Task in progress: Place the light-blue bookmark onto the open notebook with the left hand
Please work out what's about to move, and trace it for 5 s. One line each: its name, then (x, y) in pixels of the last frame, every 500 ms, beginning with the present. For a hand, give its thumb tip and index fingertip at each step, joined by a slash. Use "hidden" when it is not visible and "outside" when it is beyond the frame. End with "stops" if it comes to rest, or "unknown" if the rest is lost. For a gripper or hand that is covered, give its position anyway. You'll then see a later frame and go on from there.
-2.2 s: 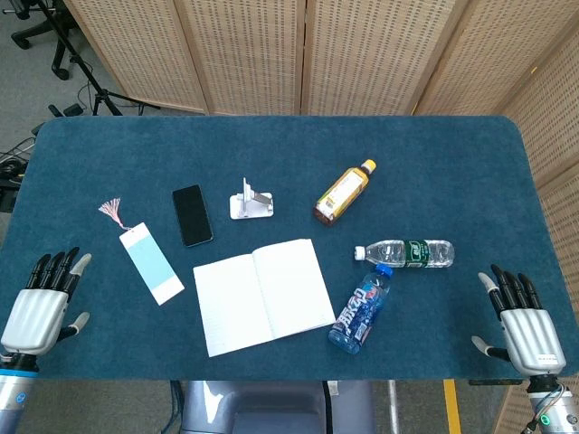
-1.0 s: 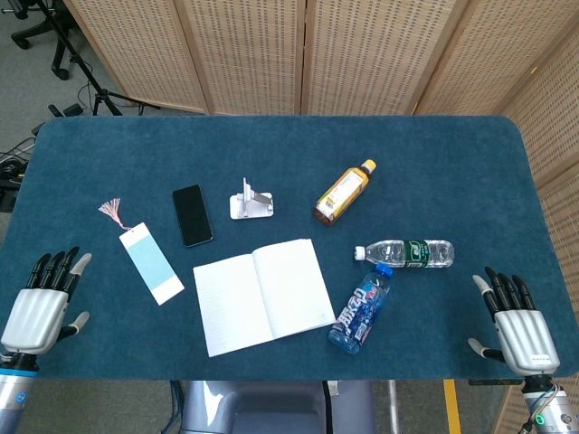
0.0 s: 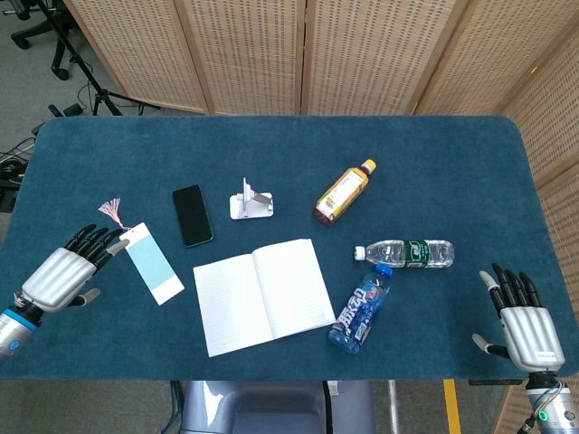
left robot hand: (99, 290)/(128, 241) (109, 288)/(142, 243) (120, 285)/(152, 245) (126, 284)/(159, 250) (132, 284)/(166, 254) (137, 283)/(170, 257) (141, 282)/(174, 258) (143, 281)/(174, 260) (145, 281)/(172, 263) stops

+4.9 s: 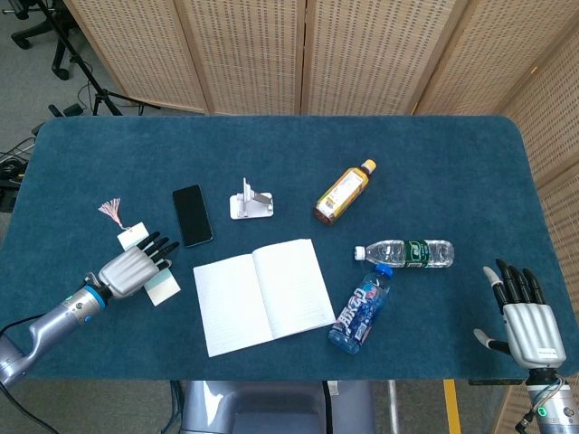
light-blue bookmark with pink tassel: (147, 262) (153, 258) (172, 257) (206, 268) (230, 282) (240, 292) (242, 297) stops
left robot hand: (145, 281)/(169, 264) (150, 278)/(175, 260) (168, 278)/(194, 260) (202, 289)/(229, 274) (224, 303)/(253, 290) (233, 313)/(262, 303) (235, 319)/(264, 308) (236, 320)/(265, 309) (236, 319)/(267, 307) (235, 316)/(273, 300) (220, 306)/(259, 277)
right robot hand: (475, 330)/(484, 267) (476, 329)/(487, 267) (479, 328)/(493, 266) (489, 326)/(507, 263) (498, 324)/(521, 261) stops

